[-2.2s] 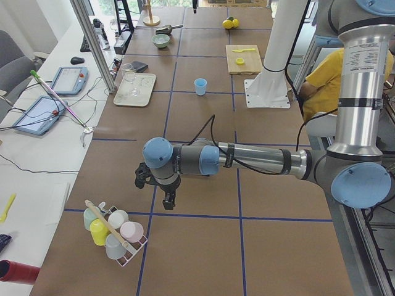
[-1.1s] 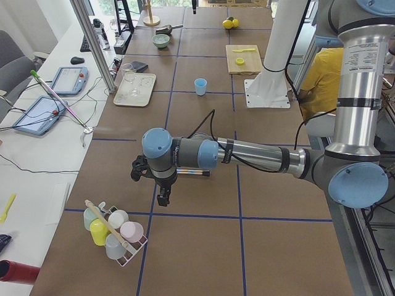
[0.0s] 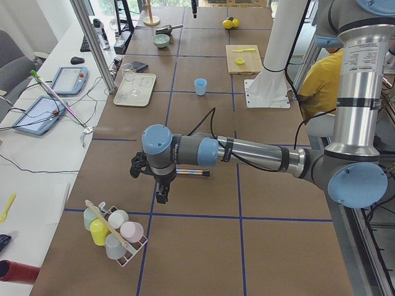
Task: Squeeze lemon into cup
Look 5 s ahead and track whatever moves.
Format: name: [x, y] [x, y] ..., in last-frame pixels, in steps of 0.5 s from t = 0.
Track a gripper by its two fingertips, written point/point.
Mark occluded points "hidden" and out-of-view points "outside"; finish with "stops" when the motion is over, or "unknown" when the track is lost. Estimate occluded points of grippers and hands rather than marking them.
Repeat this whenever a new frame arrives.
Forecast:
robot's left gripper: [165, 200]/[172, 179] [161, 194]/[169, 174] [160, 192]/[168, 172] [158, 188]/[167, 169] [157, 187]/[166, 167] [158, 185]/[167, 165] stops
robot's right gripper: [195, 19]/[193, 15] [200, 27]/[197, 23] [211, 38]/[210, 34] [226, 54]/[224, 48] [235, 61]/[234, 55] [237, 63]/[236, 56] [239, 64]/[238, 58] stops

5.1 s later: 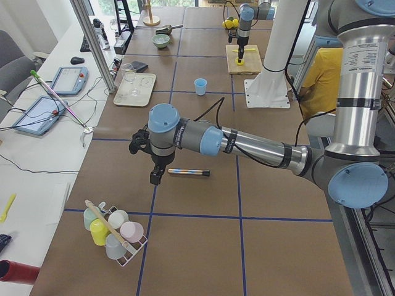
yellow lemon slice: [240, 60] [240, 60] [239, 59] [239, 58] [238, 58] [231, 59] [223, 61] [214, 63] [205, 70] [201, 75] [201, 78]
robot's right gripper: [238, 63]/[238, 59] [238, 62]/[238, 59] [238, 60]/[238, 57] [238, 57]/[238, 54] [237, 56]/[237, 53] [235, 56]/[235, 53] [228, 59]/[229, 57] [215, 63]/[216, 61] [202, 72]/[204, 69] [198, 78]/[200, 75] [197, 80]/[200, 77]

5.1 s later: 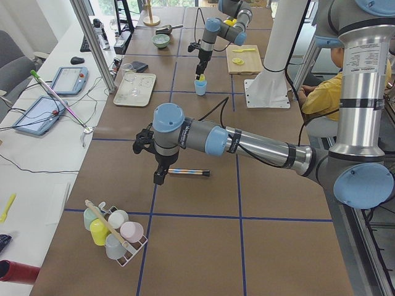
metal muddler with black tip: [189, 172] [189, 172] [189, 172] [189, 172] [189, 172] [189, 171] [188, 163] [189, 129] [191, 96] [193, 63] [193, 66]
robot's left gripper: [161, 182]/[170, 163] [162, 183]/[171, 163] [165, 177]/[174, 160] [173, 170]/[176, 155] [173, 177]/[175, 165] [174, 178]/[175, 171] [172, 164]/[174, 159] [177, 109]/[180, 105] [180, 63]/[184, 60] [185, 55]/[188, 52] [187, 58]/[189, 55]
robot's right gripper: [197, 80]/[200, 77] [197, 81]/[201, 77] [194, 66]/[199, 62] [191, 50]/[194, 46] [191, 48]/[194, 44] [191, 48]/[195, 43] [193, 45]/[196, 41] [198, 41]/[201, 37] [196, 38]/[200, 34] stops

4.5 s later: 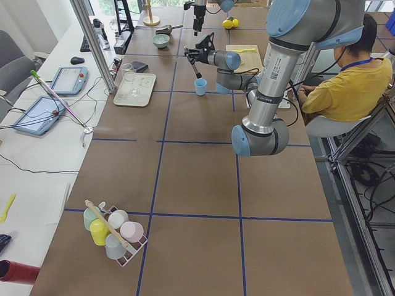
metal muddler with black tip: [193, 63] [193, 66] [195, 67] [197, 65] [198, 63] [194, 66] [183, 73] [180, 94] [182, 127] [182, 141] [183, 152]
robot's left gripper: [185, 54]/[188, 51] [187, 58]/[189, 55] [187, 64]/[190, 61] [192, 72]/[194, 69] [193, 61]/[196, 58] [192, 45]/[195, 42] [180, 54]/[183, 51] [161, 84]/[164, 82] [165, 124]/[167, 119] [173, 155]/[174, 151] [170, 165]/[171, 161]

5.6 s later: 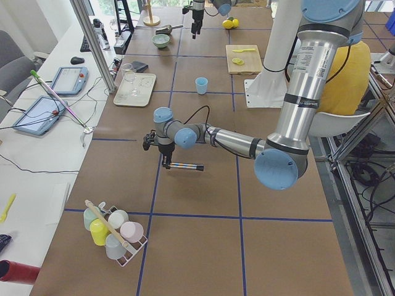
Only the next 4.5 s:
robot's left gripper: [168, 169]/[169, 165] [169, 172]/[170, 166] [163, 172]/[167, 158] [154, 180]/[161, 163] [153, 194]/[160, 174] [161, 202]/[166, 181] [163, 207]/[167, 185] [163, 208]/[170, 187] [164, 211]/[173, 190] [167, 214]/[172, 192]
robot's right gripper: [193, 40]/[198, 36] [193, 40]/[198, 36] [193, 39]/[197, 34] [190, 29]/[192, 24] [189, 14]/[190, 9] [191, 10]/[191, 5] stops

